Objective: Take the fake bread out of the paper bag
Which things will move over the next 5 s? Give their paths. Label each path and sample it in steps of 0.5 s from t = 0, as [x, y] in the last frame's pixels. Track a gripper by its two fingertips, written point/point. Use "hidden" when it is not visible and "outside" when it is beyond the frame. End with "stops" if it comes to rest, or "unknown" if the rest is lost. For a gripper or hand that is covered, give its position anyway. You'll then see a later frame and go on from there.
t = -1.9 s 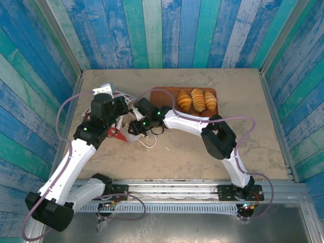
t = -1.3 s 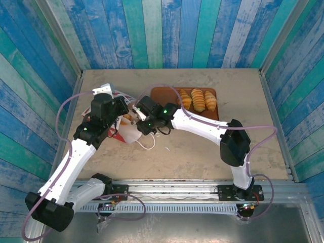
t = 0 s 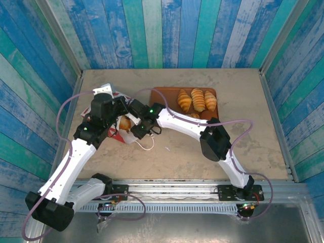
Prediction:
golden bread loaf with pale top: [120, 121] [121, 121] [123, 121] [125, 121] [129, 125] [128, 126] [127, 127] [126, 127] [129, 125] [140, 122] [156, 114]
white-tipped tongs: [131, 127] [132, 127] [134, 127] [139, 128] [145, 131] [145, 132] [141, 132] [139, 131] [144, 131] [158, 129] [174, 123]
robot's right gripper: [135, 136]/[143, 128] [137, 136]/[143, 129] [138, 135]/[144, 129] [143, 136]/[149, 129] [149, 140]/[155, 132] [149, 141]/[154, 133] [146, 142]/[152, 133] [144, 141]/[150, 133] [146, 138]/[151, 130] [162, 140]/[167, 132] [178, 130]/[185, 122]

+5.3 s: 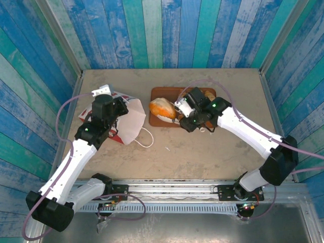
golden bread loaf with pale top: [163, 109] [163, 106] [164, 103] [165, 101] [165, 99] stops
white-tipped tongs: [179, 118] [178, 113] [176, 109] [176, 106] [177, 104] [176, 103] [176, 103] [176, 103] [177, 101] stops
robot's right gripper: [182, 126]/[189, 119] [179, 118]/[186, 113] [177, 117]/[185, 110] [178, 112]/[185, 105] [179, 110]/[185, 102] [179, 108]/[185, 101] [178, 108]/[184, 100] [178, 108]/[184, 99] [180, 106]/[186, 98] stops

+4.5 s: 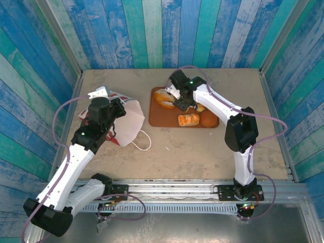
red and white paper bag: [113, 118] [113, 118] [113, 118] [109, 121] [105, 124] [109, 120] [112, 118] [113, 117] stops
white-tipped tongs: [178, 102] [179, 102] [180, 104] [181, 108] [176, 115] [169, 117] [150, 127] [136, 130] [128, 127] [124, 124] [123, 124]
robot's left gripper: [119, 99]/[119, 99] [119, 99]/[119, 99] [119, 100]/[119, 100] [109, 104]/[109, 104] [99, 110]/[99, 110] [115, 104]/[115, 104] [124, 101]/[124, 101] [127, 101]/[127, 101] [128, 100]/[128, 100] stops
robot's right gripper: [181, 107]/[187, 99] [182, 106]/[188, 99] [181, 110]/[188, 102] [183, 117]/[191, 110] [178, 124]/[185, 119] [174, 125]/[179, 120] [153, 139]/[158, 136] [136, 136]/[142, 134] [127, 134]/[133, 133] [125, 131]/[131, 129] [122, 134]/[129, 131]

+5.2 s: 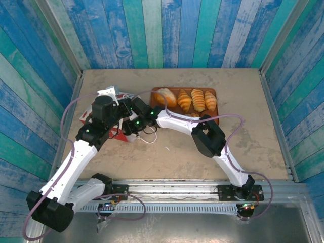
red and white paper bag: [113, 115] [112, 114] [112, 117] [112, 118] [112, 117] [112, 115] [112, 115] [111, 117] [109, 119] [109, 120] [109, 122]
white-tipped tongs: [123, 125] [121, 123] [126, 124] [130, 126] [126, 125] [120, 122] [120, 122] [125, 124] [133, 126] [140, 128] [143, 139]
robot's left gripper: [130, 100]/[130, 100] [131, 99]/[131, 99] [125, 99]/[125, 99] [120, 99]/[120, 99] [125, 98]/[125, 98] [127, 98]/[127, 98] [130, 98]/[130, 98] [126, 98]/[126, 98] [120, 100]/[120, 100] stops
robot's right gripper: [120, 133]/[128, 131] [119, 133]/[126, 131] [125, 134]/[130, 132] [136, 133]/[142, 129] [124, 132]/[130, 129] [115, 131]/[123, 128] [113, 133]/[120, 130] [119, 133]/[124, 131] [132, 134]/[137, 131] [142, 135]/[148, 130] [145, 148]/[150, 141]

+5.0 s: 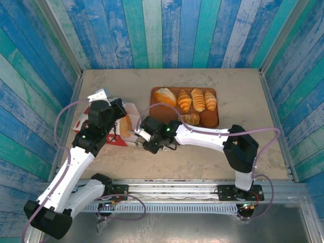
orange triangular bread: [125, 126] [125, 125] [124, 125] [125, 125] [124, 131] [124, 137] [125, 139] [125, 138] [125, 138] [128, 135] [133, 131]
white-tipped tongs: [143, 139] [145, 125] [141, 127] [141, 131] [141, 137] [143, 141] [143, 141] [142, 140] [142, 138] [145, 137] [151, 135]
robot's right gripper: [145, 148]/[150, 141] [146, 133]/[152, 129] [142, 137]/[147, 134] [143, 131]/[148, 125] [148, 142]/[150, 134] [147, 145]/[149, 135] [147, 146]/[150, 137] [145, 150]/[148, 141] [145, 148]/[148, 141] [151, 143]/[154, 135] [151, 141]/[155, 133]

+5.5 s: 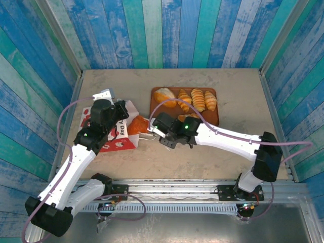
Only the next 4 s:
orange triangular bread: [138, 126] [157, 115] [163, 112] [164, 115] stops
white-tipped tongs: [157, 133] [173, 126] [178, 123] [177, 124] [175, 124] [174, 121] [175, 123] [177, 122] [178, 121]
robot's right gripper: [163, 139]/[167, 130] [179, 132]/[185, 124] [182, 132]/[189, 126] [180, 132]/[187, 126] [178, 132]/[186, 126] [176, 130]/[185, 124] [179, 132]/[185, 126] [182, 130]/[187, 122] [182, 129]/[187, 122]

